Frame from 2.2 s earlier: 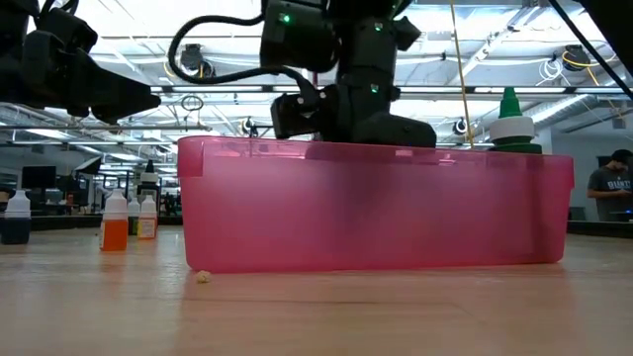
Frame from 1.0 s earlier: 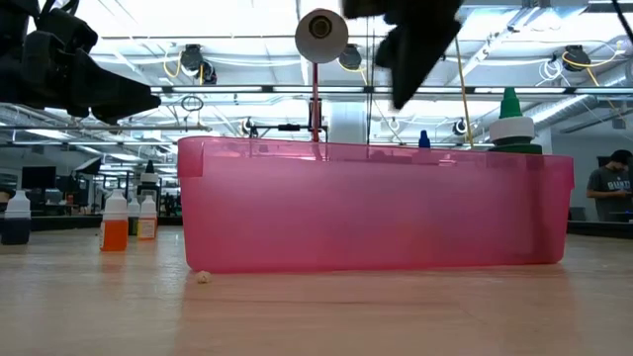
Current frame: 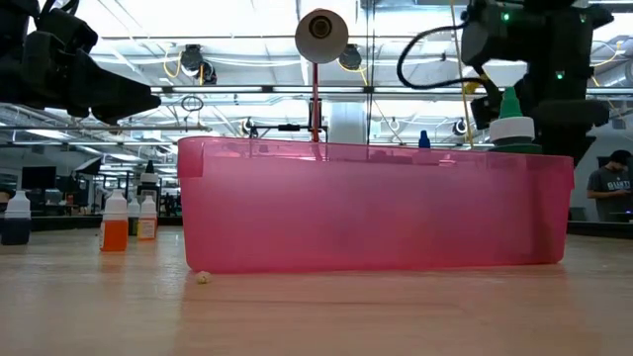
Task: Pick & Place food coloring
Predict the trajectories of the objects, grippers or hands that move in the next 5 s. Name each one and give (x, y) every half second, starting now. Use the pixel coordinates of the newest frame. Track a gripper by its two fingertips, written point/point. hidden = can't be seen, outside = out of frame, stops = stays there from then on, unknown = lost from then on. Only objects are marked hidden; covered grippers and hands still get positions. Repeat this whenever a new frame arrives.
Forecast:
robot's right gripper: (531, 186)/(526, 183) (528, 213)/(523, 207) (526, 226)/(520, 219) (524, 224)/(522, 222) (466, 122)/(464, 123) (421, 125)/(417, 125) (378, 180)/(375, 179) (381, 210)/(378, 209) (383, 213)/(377, 210) (386, 219)/(380, 217) (383, 223)/(375, 220)

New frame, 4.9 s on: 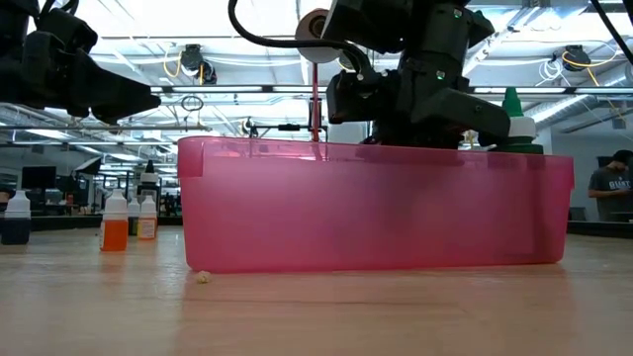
robot's right gripper: (385, 223)/(377, 220) (380, 208)/(368, 205) outside/(420, 17) (582, 58)/(566, 70) (542, 159)/(529, 157) (498, 201)/(487, 200) (507, 217)/(496, 216) (503, 217)/(498, 216) (471, 153)/(468, 152) outside outside

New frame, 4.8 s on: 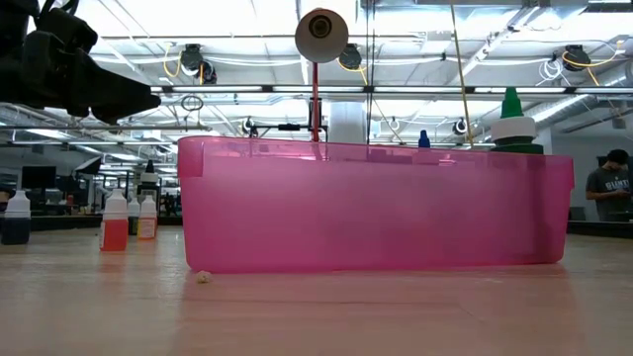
pink plastic bin: (376, 205) (376, 205) (376, 205) (364, 206) (353, 207) stops
large green-tipped bottle: (517, 178) (517, 178) (517, 178) (507, 178) (497, 177) stops
robot's right gripper: outside (295, 123)/(293, 125) (294, 214)/(292, 213) (288, 216)/(283, 215) (342, 99)/(339, 117) (618, 52)/(605, 66) outside outside outside outside outside

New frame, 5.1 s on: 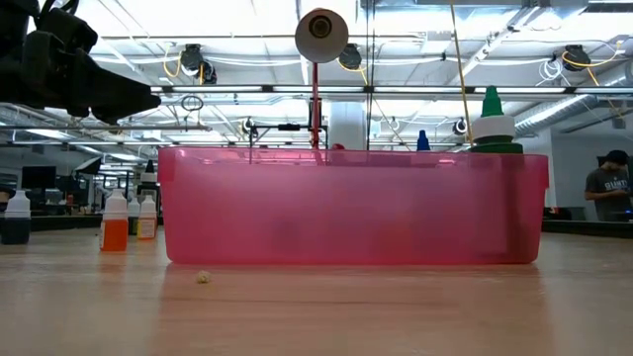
robot's right gripper: outside (317, 136)/(316, 136) (346, 224)/(342, 221) (340, 226)/(333, 218) (348, 141)/(343, 141) outside/(572, 26) outside outside outside (598, 34)/(578, 46) outside

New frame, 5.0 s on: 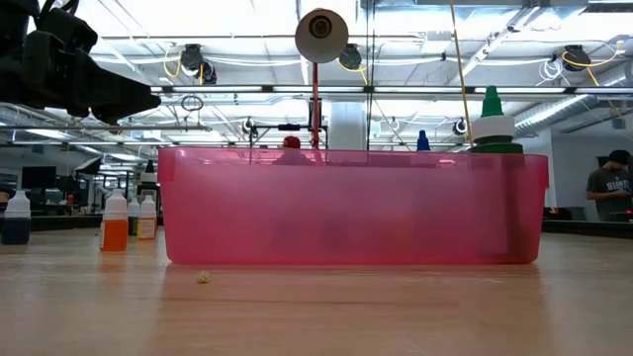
robot's right gripper: outside (360, 143)/(357, 143) (377, 217)/(375, 215) (378, 225)/(371, 221) (357, 186)/(350, 184) outside/(368, 3) outside outside (514, 10)/(503, 20) (505, 52)/(493, 61) (507, 77)/(494, 84)

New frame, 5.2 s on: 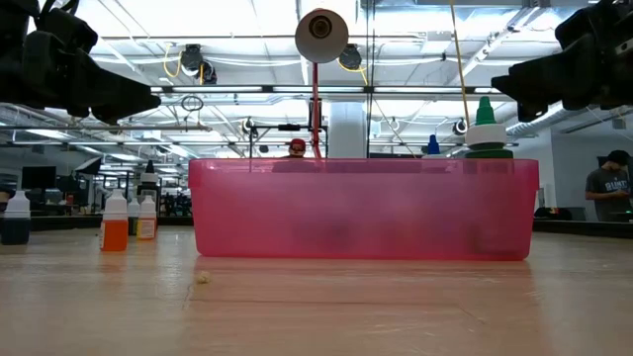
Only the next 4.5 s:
robot's left gripper: (164, 99)/(155, 90) (164, 91)/(154, 75) (163, 96)/(165, 82) (145, 84)/(159, 78) (148, 145)/(160, 145) (151, 180)/(164, 178) (136, 205)/(150, 205) (147, 208)/(158, 209) (142, 205)/(151, 209) (155, 194)/(159, 194)

